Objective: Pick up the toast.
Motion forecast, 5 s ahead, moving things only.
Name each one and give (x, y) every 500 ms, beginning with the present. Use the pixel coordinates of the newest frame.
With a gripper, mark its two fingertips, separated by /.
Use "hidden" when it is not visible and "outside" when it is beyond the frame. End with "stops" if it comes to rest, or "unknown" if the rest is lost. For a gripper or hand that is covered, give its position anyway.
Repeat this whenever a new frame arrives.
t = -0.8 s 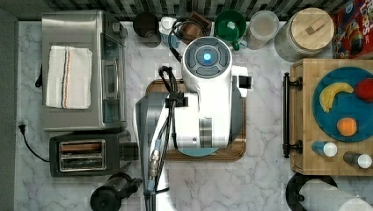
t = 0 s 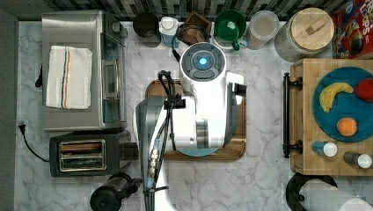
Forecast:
gripper: (199, 102)/(196, 97) (180, 115)/(178, 110) (141, 121)/(140, 116) (107, 141)/(103, 122) (75, 150)/(68, 121) (74, 153)/(71, 123) (75, 151)/(77, 123) (75, 154)/(78, 128) (77, 147)/(78, 136) (77, 147)/(78, 140) (77, 147)/(77, 141)

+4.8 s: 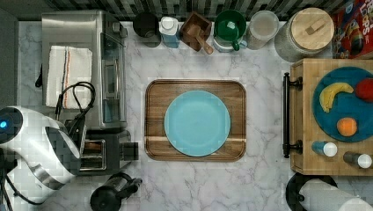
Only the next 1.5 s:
gripper: (77, 147)/(78, 140) (72, 146)/(72, 140) (68, 137)/(67, 131) (107, 115)/(106, 109)

